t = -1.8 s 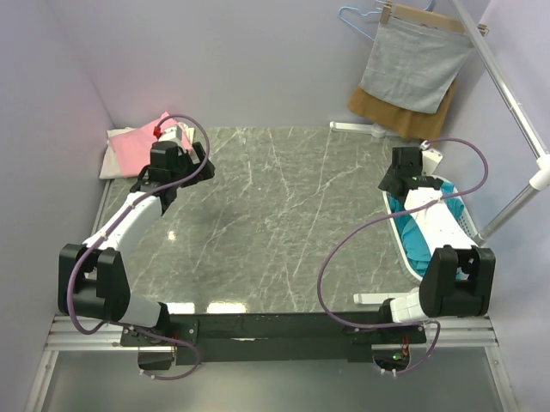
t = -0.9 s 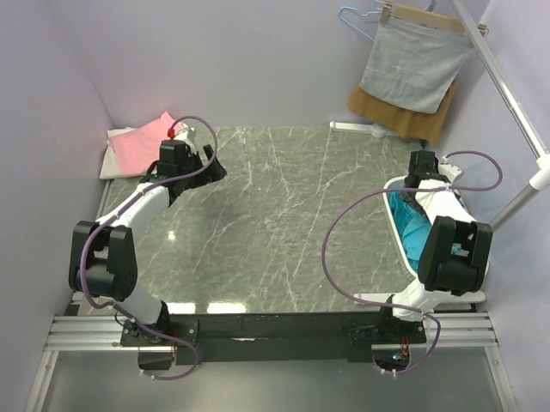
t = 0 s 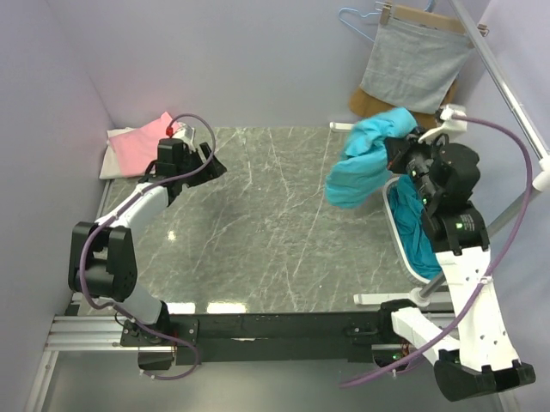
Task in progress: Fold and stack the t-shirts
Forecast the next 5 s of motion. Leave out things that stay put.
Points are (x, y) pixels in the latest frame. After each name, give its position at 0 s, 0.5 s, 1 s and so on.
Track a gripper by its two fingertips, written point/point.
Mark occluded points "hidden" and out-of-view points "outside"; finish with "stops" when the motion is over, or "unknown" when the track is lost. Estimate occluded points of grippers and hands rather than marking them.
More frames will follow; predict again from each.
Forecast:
turquoise t-shirt: (368, 156) (284, 190) (256, 213) (256, 213) (257, 213) (275, 214) (266, 222) (262, 224) (264, 217) (265, 215) (266, 212)
robot's left gripper: (207, 176)/(226, 169) (198, 173)/(218, 166) (202, 196)/(223, 190) (219, 214)/(240, 209) (228, 205)/(228, 205) (200, 174)/(200, 174) (175, 184)/(176, 183) (192, 215)/(219, 207) (217, 248)/(235, 244) (225, 267)/(242, 263) (236, 254)/(236, 254)
robot's right gripper: (388, 138)/(388, 138) (282, 160)/(282, 160) (291, 172)/(312, 172) (273, 226)/(294, 222) (277, 220)/(277, 220) (315, 194)/(315, 194) (327, 200)/(327, 200) (323, 204)/(323, 204) (323, 182)/(323, 182) (321, 177)/(321, 177) (321, 185)/(325, 185)

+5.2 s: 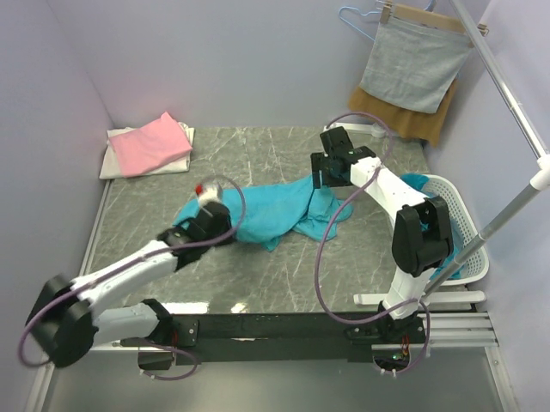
turquoise t-shirt: (266, 211) (258, 204) (260, 206) (260, 206) (258, 204) (242, 239) (264, 260) (277, 248) (276, 242) (275, 237) (275, 237)
robot's left gripper: (234, 232)/(234, 232) (201, 158)/(201, 158) (209, 158)/(209, 158) (208, 158)/(208, 158) (170, 145)/(170, 145) (92, 189)/(92, 189) (186, 201)/(186, 201) (189, 205)/(189, 205) (156, 188)/(178, 172) (176, 208)/(197, 193) (184, 210)/(195, 202)
robot's right gripper: (319, 186)/(342, 184) (316, 205)/(336, 204) (299, 211)/(316, 207) (319, 203)/(319, 203) (343, 175)/(343, 175) (395, 197)/(395, 197) (323, 169)/(323, 169) (323, 172)/(323, 172) (330, 155)/(348, 157) (323, 166)/(339, 169) (329, 177)/(341, 181)

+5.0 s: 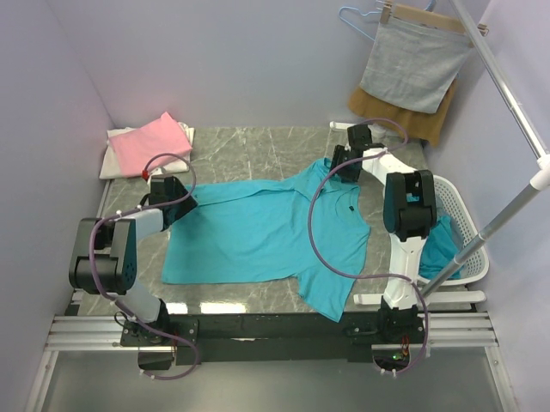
robot's left gripper: (184, 210)/(195, 202) (189, 208)/(190, 207) (180, 209)/(196, 198) (184, 203)/(187, 201) (182, 200)/(186, 197) (184, 201)/(185, 200) (183, 199)/(183, 199) (180, 193)/(180, 193) stops

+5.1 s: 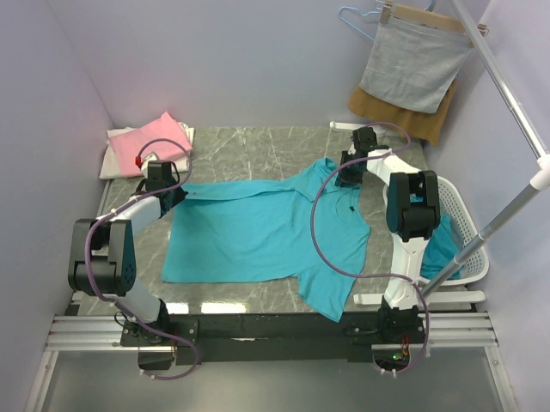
robot's left gripper: (180, 195)/(180, 195) (180, 196)/(180, 196) (180, 196)/(180, 196) (180, 196)/(180, 196) (178, 192)/(178, 192) (178, 195)/(178, 195) (177, 197)/(177, 197) (178, 203)/(178, 203) (169, 209)/(183, 199) (169, 195)/(190, 180) (181, 201)/(200, 187)
robot's right gripper: (336, 184)/(340, 185) (334, 185)/(339, 186) (337, 187)/(337, 187) (336, 185)/(336, 185) (344, 166)/(344, 166) (350, 165)/(350, 165) (347, 204)/(347, 204) (344, 194)/(344, 194) (335, 224)/(346, 228) (326, 190)/(339, 193) (333, 189)/(344, 192)

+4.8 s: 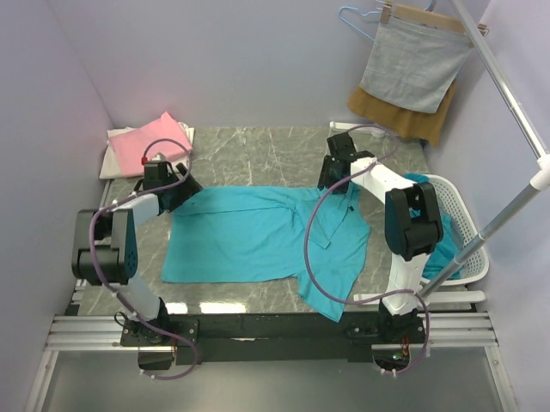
turquoise t-shirt: (274, 240) (274, 240) (274, 239) (274, 239) (274, 239) (273, 222) (273, 212) stops
robot's left gripper: (182, 202)/(201, 188) (179, 199)/(199, 186) (179, 200)/(199, 186) (182, 205)/(203, 192) (182, 211)/(203, 197) (188, 197)/(208, 183) (185, 192)/(206, 178) (168, 223)/(190, 205) (166, 254)/(185, 233) (174, 260)/(189, 242) (182, 254)/(183, 253)
robot's right gripper: (322, 190)/(333, 192) (349, 195)/(360, 199) (342, 179)/(356, 183) (335, 203)/(348, 207) (331, 215)/(343, 219) (324, 194)/(336, 197) (323, 174)/(337, 177) (342, 216)/(357, 222) (343, 255)/(358, 263) (338, 265)/(351, 272) (341, 269)/(341, 269)

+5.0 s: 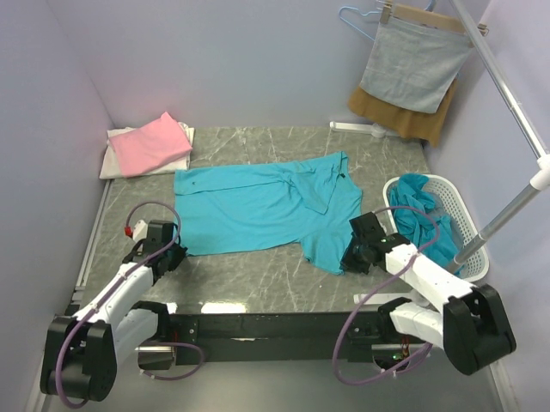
turquoise t-shirt: (273, 209) (272, 206) (270, 202) (269, 194) stops
robot's left gripper: (182, 254)/(182, 254) (177, 235)/(177, 235) (181, 221)/(181, 221) (182, 201)/(182, 201) (180, 203)/(180, 203) (178, 207)/(178, 207) (166, 205)/(186, 189) (163, 203)/(184, 186) (163, 205)/(184, 188) (164, 207)/(185, 190) (165, 209)/(186, 192)
robot's right gripper: (342, 267)/(342, 267) (345, 238)/(345, 238) (342, 208)/(342, 208) (330, 179)/(330, 179) (333, 173)/(333, 173) (341, 168)/(341, 168) (336, 163)/(347, 168) (318, 178)/(327, 182) (314, 192)/(322, 196) (316, 197)/(316, 197) (311, 175)/(311, 175)

